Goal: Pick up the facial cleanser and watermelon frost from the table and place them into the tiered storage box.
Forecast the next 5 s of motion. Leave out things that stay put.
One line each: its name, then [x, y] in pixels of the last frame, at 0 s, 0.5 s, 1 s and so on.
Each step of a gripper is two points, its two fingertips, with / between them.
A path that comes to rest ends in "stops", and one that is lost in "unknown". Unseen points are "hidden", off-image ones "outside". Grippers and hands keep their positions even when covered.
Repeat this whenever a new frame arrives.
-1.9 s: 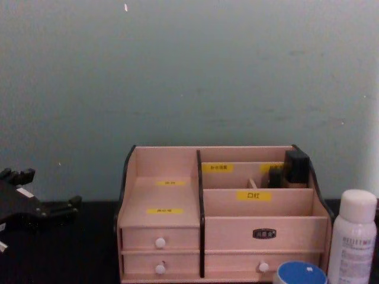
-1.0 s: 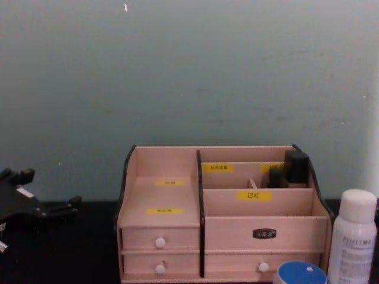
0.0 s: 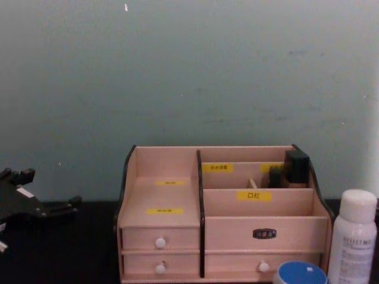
white spray bottle: [353, 247] [353, 247] [353, 247] [353, 247] [353, 247] [353, 247] [353, 247] [351, 248] [358, 226] [362, 189] [323, 155]
robot's right gripper: [370, 205]/outside outside outside [360, 257]/outside [335, 252]/[376, 231] [322, 245]/[362, 227] [323, 245]/[362, 227] [330, 241]/[354, 230] [333, 235]/[357, 224] [346, 167]/[369, 158] [310, 120]/[332, 115]

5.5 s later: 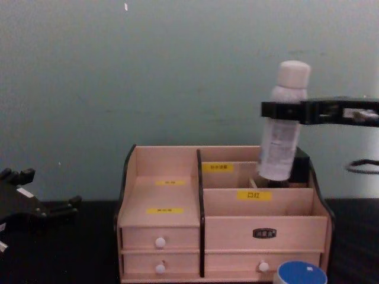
white spray bottle: [284, 121] [258, 128] [242, 131] [234, 137] [233, 147] [234, 159] [235, 165] [236, 171] stops
robot's right gripper: [264, 109]/[285, 105] [240, 119]/[260, 114] [225, 121]/[245, 116] [216, 127]/[236, 122] [217, 137]/[237, 131] [217, 149]/[237, 143] [219, 156]/[239, 150] [218, 157]/[241, 149] [213, 159]/[246, 147] [215, 152]/[249, 141] [234, 141]/[269, 129]

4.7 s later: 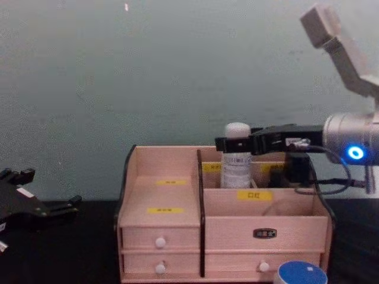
clear jar with blue lid: [301, 282] [301, 282] [301, 282] [301, 282] [301, 282] [301, 282] [301, 282] [300, 282] [300, 282] [300, 282] [277, 241]
robot's right gripper: [220, 144]/[255, 133] [245, 147]/[280, 133] [278, 213]/[311, 191] [293, 269]/[325, 240] outside/[329, 259] outside/[321, 262] outside/[317, 265] outside/[316, 266] outside/[312, 269] outside/[311, 270] [285, 258]/[308, 237]

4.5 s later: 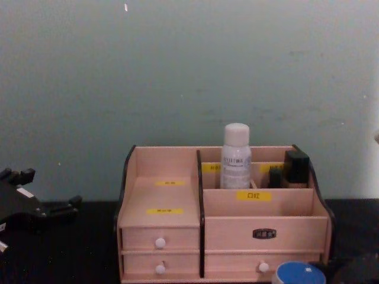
clear jar with blue lid: [300, 282] [277, 241] [255, 199] [223, 166] [187, 157] [170, 158] [168, 166] [166, 174] [165, 180] stops
robot's right gripper: outside/[311, 270] [285, 258]/[308, 237] [259, 188]/[281, 172] [208, 157]/[232, 143] [174, 145]/[197, 134] [158, 150]/[182, 140] [153, 164]/[177, 154] [154, 171]/[178, 159] [152, 171]/[179, 158] [150, 172]/[182, 157] [151, 150]/[184, 137]

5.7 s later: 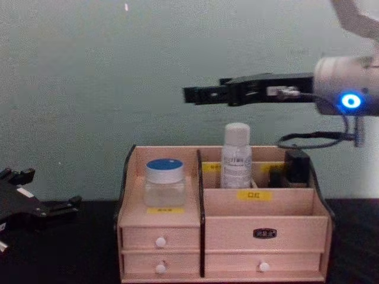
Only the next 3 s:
robot's right gripper: [195, 94]/[230, 83] [288, 95]/[326, 83] [353, 139]/outside [363, 179]/outside [358, 205]/outside stops

